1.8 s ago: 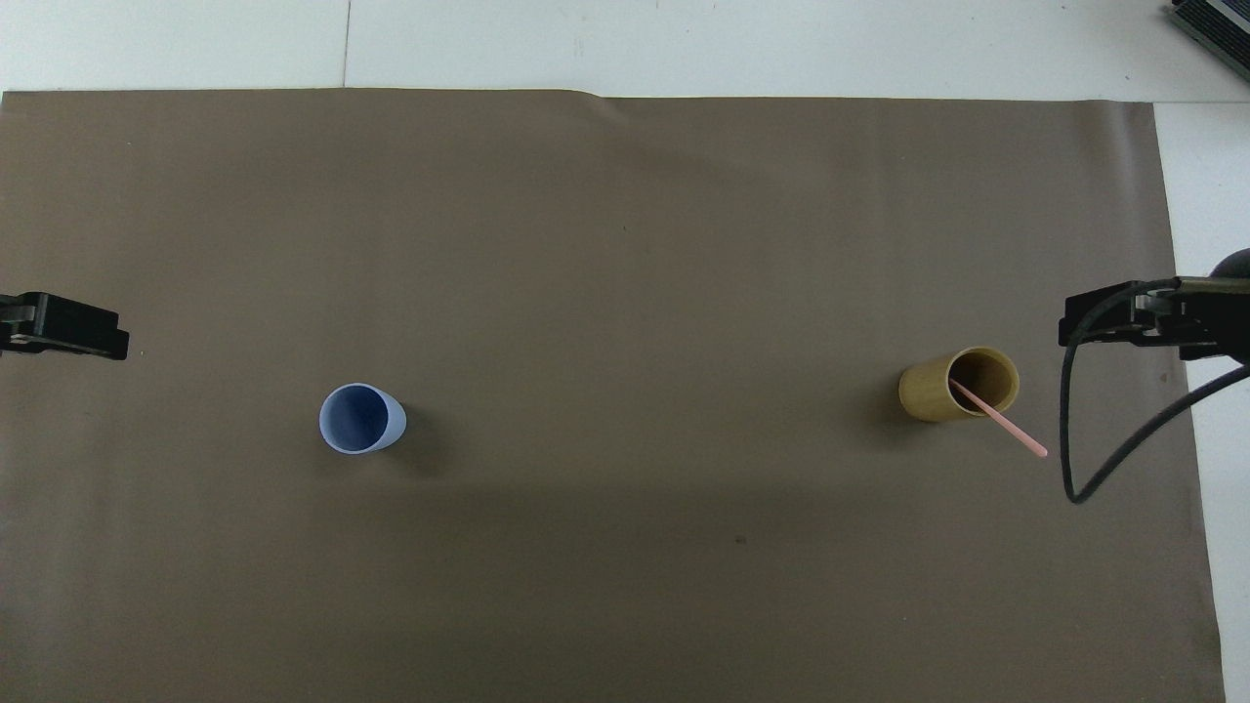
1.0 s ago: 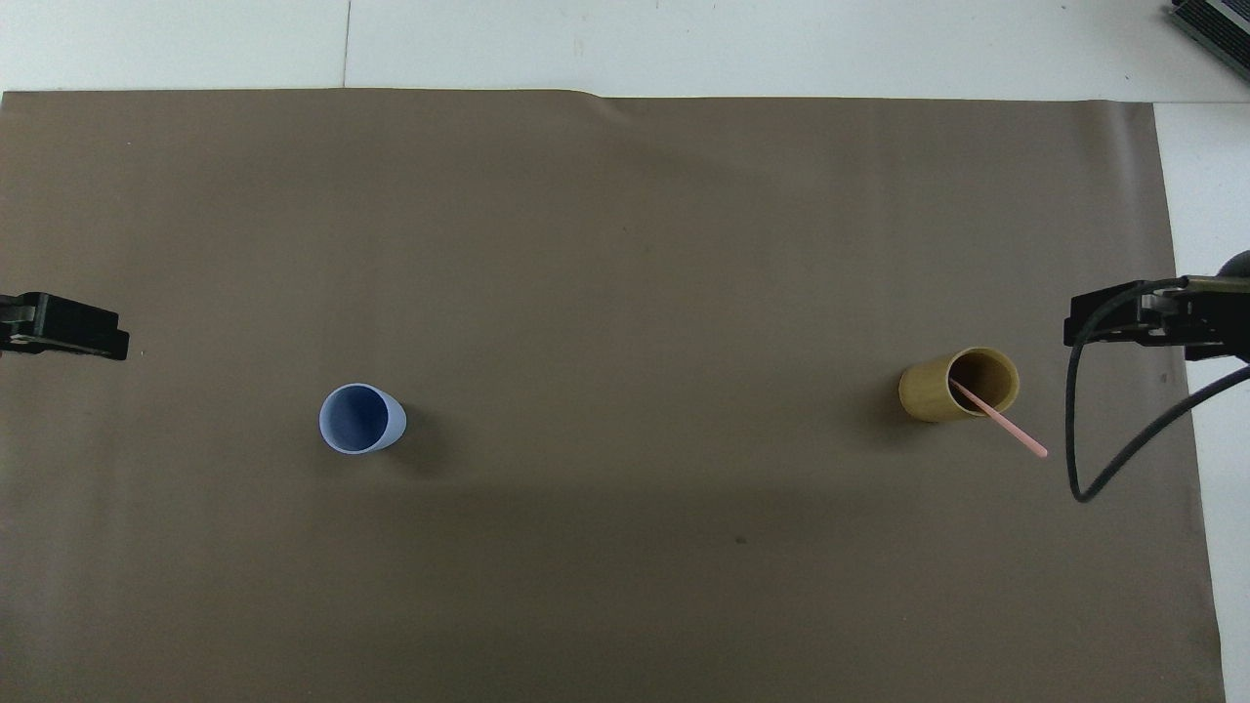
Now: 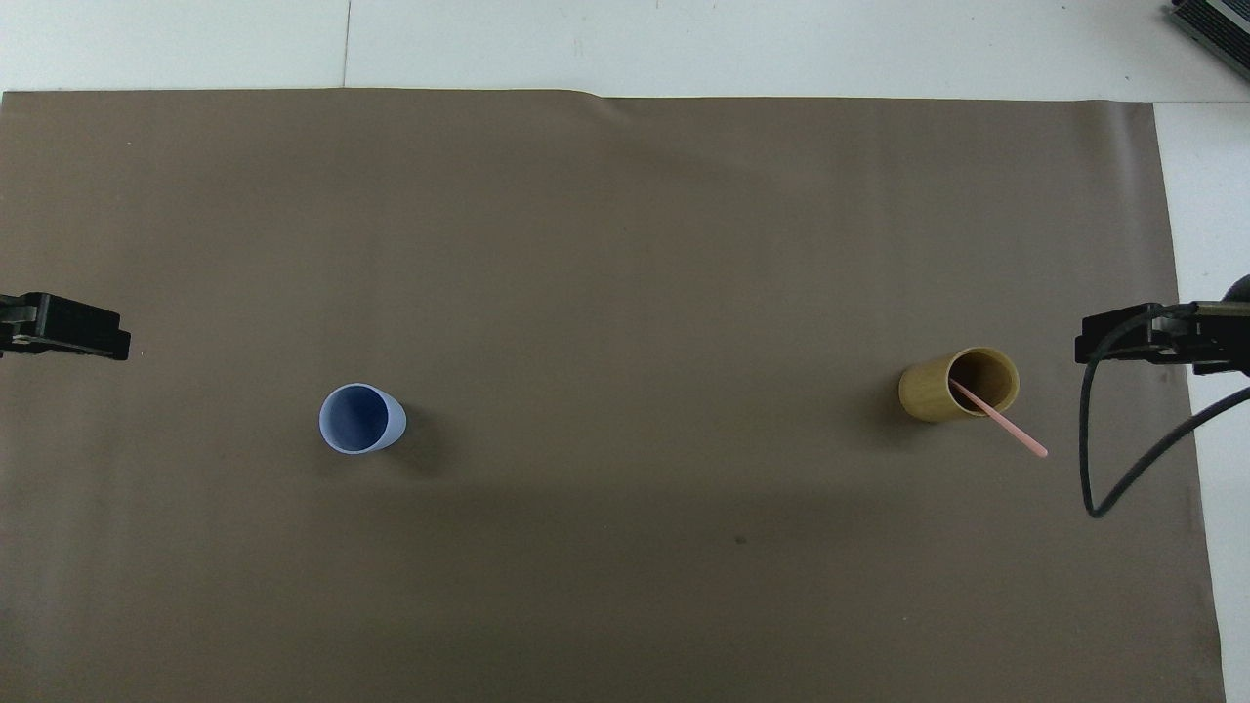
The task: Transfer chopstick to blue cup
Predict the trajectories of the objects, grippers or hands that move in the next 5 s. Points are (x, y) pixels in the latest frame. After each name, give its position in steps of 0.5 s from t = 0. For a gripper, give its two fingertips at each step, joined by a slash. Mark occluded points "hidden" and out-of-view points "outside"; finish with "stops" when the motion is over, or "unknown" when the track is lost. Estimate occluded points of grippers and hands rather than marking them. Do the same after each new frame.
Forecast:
blue cup: (363, 418) (363, 418) (363, 418) (363, 418) (364, 417) (369, 408) (375, 370) (448, 363) (574, 366) (628, 401) (630, 409)
pink chopstick: (988, 410) (988, 410) (988, 410) (988, 410) (988, 410) (989, 409) (996, 403) (1043, 393) (1049, 423) (1021, 444) (991, 437)
robot's left gripper: (114, 343)/outside (128, 347)/(14, 347) (248, 366)/(158, 370) (337, 412)/(261, 417) (364, 432)/(299, 435) (345, 410)/(340, 410) (342, 363)/(339, 362) (400, 359)/(396, 360) (553, 367)/(549, 367) (598, 395)/(595, 395) (598, 411)/(595, 411)
robot's right gripper: (1195, 359)/(1084, 349) (1191, 368)/(1080, 357) (1153, 375)/(1050, 367) (1105, 394)/(1017, 394) (1054, 432)/(1000, 437) (1014, 436)/(1004, 438) (1026, 426)/(1019, 427) (1088, 421)/(1080, 422) (1091, 454)/(1083, 454) (1062, 475)/(1054, 472) (1020, 466)/(1014, 460)

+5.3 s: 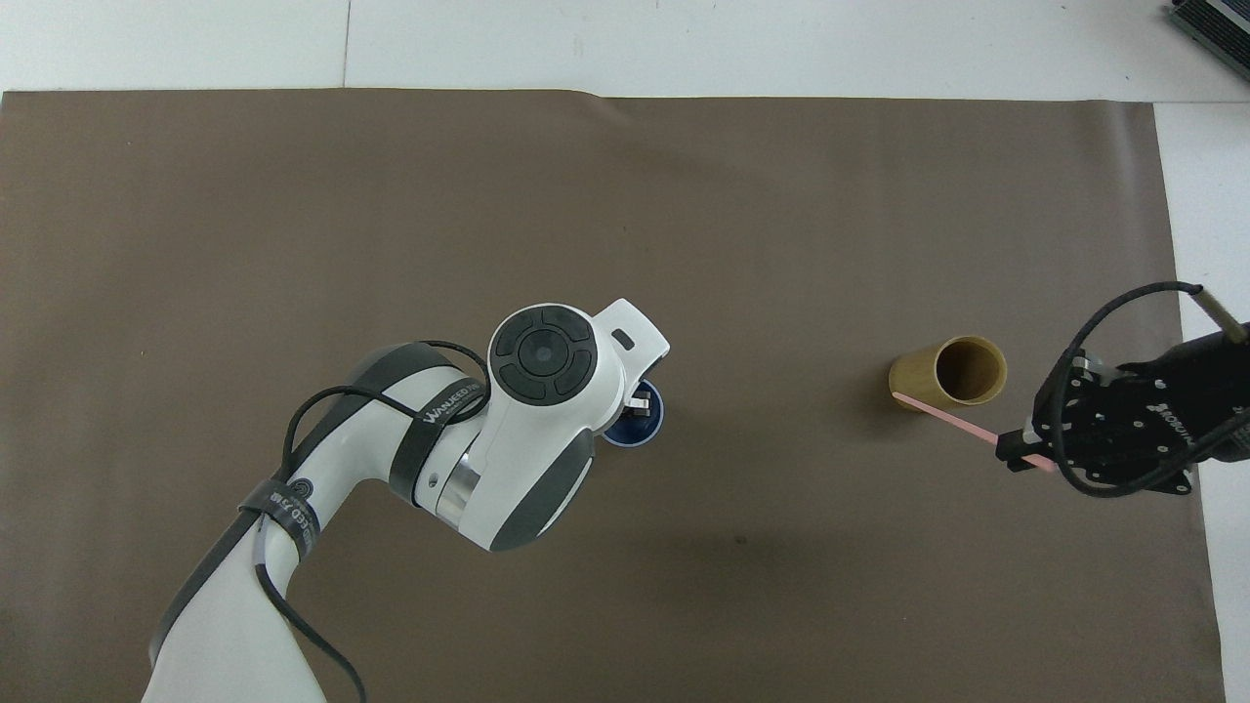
pink chopstick: (975, 432) (967, 430) (967, 430) (964, 430) (936, 427) (844, 411) (722, 404) (660, 415) (662, 422) (660, 418) (653, 402)
robot's left gripper: (597, 408)/(593, 408) (602, 410)/(599, 410) (606, 412)/(602, 412) (613, 405)/(594, 405) (598, 364)/(518, 364) (370, 332)/(281, 325) (202, 338)/(111, 324) (85, 358)/outside (61, 373)/outside (87, 382)/outside (90, 386)/outside
robot's right gripper: (1007, 457)/(1001, 451) (1000, 453)/(994, 447) (1000, 453)/(993, 447) (1001, 453)/(994, 447) (976, 451)/(971, 444) (866, 427)/(861, 419) (730, 415)/(726, 407) (666, 430)/(662, 423) (669, 435)/(665, 428) (662, 431)/(657, 422) (687, 438)/(648, 367)

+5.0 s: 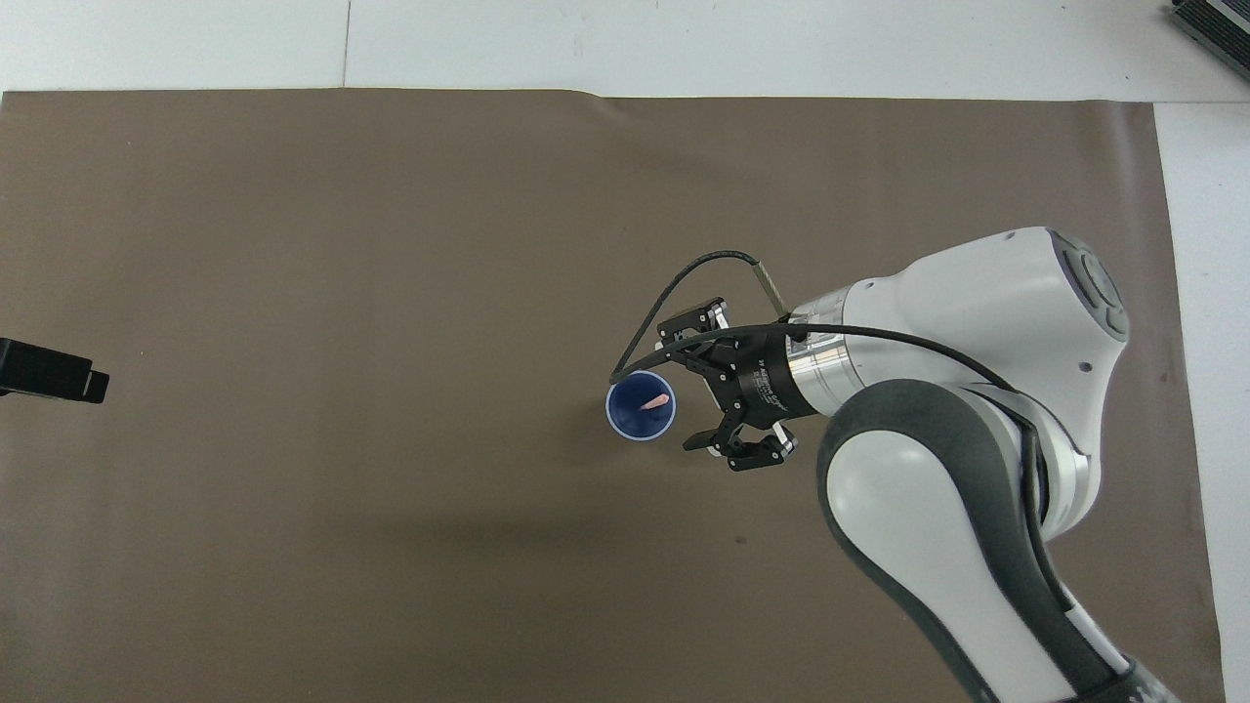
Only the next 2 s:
pink chopstick: (652, 402) (675, 414) stops
robot's right gripper: (685, 438)/(648, 368) (787, 404)/(726, 334) (987, 374)/(893, 354) (1143, 343)/(1025, 343) (1171, 327)/(1052, 328)

